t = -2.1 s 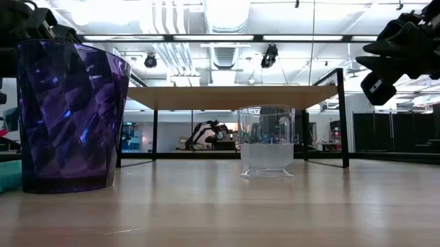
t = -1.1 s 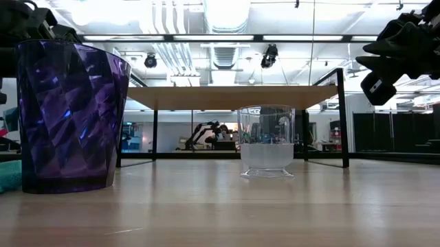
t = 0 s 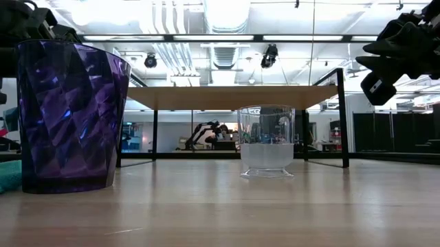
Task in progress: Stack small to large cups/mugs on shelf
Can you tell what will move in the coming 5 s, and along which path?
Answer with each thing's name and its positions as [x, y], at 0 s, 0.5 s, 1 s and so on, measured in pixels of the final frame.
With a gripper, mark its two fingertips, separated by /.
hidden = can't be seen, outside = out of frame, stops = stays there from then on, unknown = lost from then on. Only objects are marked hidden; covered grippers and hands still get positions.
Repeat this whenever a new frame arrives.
robot's left gripper: [116, 76]/[113, 69] [116, 76]/[113, 69] [118, 67]/[116, 59] outside outside outside outside outside outside outside outside
robot's right gripper: [362, 52]/[357, 60] [350, 57]/[346, 64] [343, 21]/[340, 28] outside outside [334, 10]/[332, 16] [321, 47]/[315, 57] [278, 40]/[270, 47] [277, 23]/[269, 33] [283, 38]/[275, 49] [274, 53]/[264, 67]

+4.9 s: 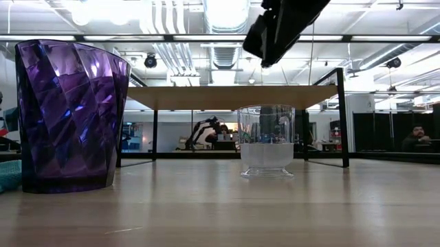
clear glass mug: [267, 141] [267, 141] [267, 141] [267, 141] [267, 141] [266, 141] [251, 115] hidden hidden hidden hidden
robot's right gripper: [280, 49]/[270, 62] [262, 73]/[257, 81] [271, 84]/[267, 91] [275, 95]/[271, 102] [273, 108]/[269, 113] [266, 111]/[264, 115] [254, 93]/[254, 93] outside outside outside outside

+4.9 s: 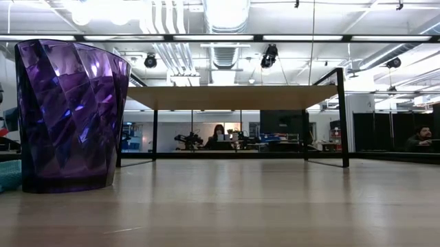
clear glass mug: hidden hidden hidden hidden hidden hidden hidden [200, 38] [190, 57] [188, 63] [190, 66]
robot's right gripper: outside outside outside outside outside outside outside [206, 9]/[206, 9] [185, 39]/[185, 39] [186, 47]/[186, 47] [189, 53]/[189, 53]

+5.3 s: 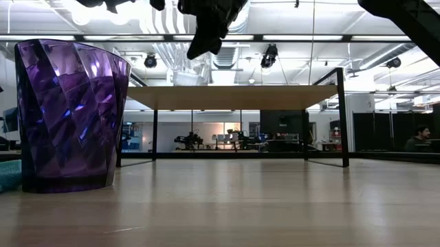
robot's right gripper: [190, 55]/[190, 56] [184, 46]/[184, 50] outside outside outside outside outside outside outside outside outside

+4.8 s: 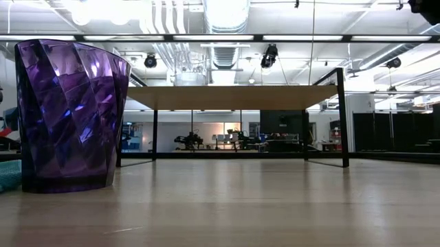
pink cup: hidden hidden [439, 70] [338, 30] [283, 30] [254, 43] [254, 60] [250, 64] stops
robot's right gripper: outside outside outside [333, 16]/[333, 16] [275, 26]/[275, 26] [250, 37]/[250, 37] [250, 54]/[250, 54] [249, 61]/[249, 61] [245, 62]/[245, 63] [234, 62]/[234, 64] [235, 49]/[236, 52]

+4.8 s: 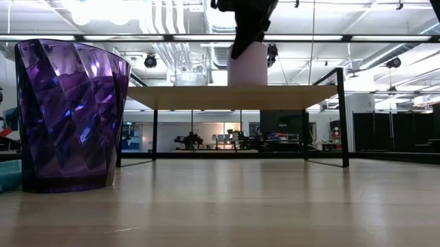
clear glass mug: [190, 69] [190, 69] [190, 69] [190, 69] [189, 69] [185, 69] [178, 69] [171, 69] stops
robot's right gripper: [233, 58]/[234, 61] [226, 20]/[227, 24] [212, 30]/[212, 30] [204, 54]/[204, 54] [209, 58]/[209, 58] [210, 64]/[210, 64] [201, 63]/[201, 63] [191, 55]/[191, 55] [219, 45]/[219, 45] [258, 49]/[258, 49] [260, 44]/[260, 44]

